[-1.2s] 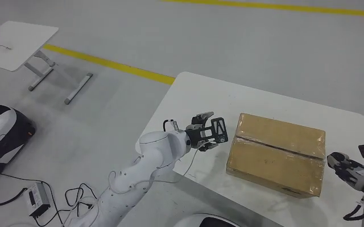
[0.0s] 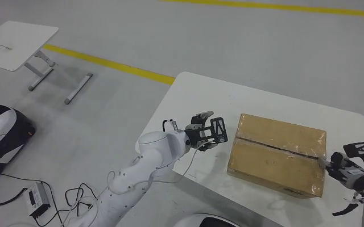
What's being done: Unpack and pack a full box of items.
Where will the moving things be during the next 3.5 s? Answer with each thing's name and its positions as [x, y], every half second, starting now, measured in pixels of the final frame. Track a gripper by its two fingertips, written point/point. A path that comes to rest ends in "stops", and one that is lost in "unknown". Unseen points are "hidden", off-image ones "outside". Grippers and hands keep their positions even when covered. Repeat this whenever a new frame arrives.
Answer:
robot's right gripper: [315, 160]/[334, 157] [327, 160]/[349, 159] [327, 148]/[328, 148] [267, 143]/[268, 143] [268, 138]/[268, 138] [286, 139]/[287, 139] [306, 143]/[307, 143] [337, 143]/[338, 143]

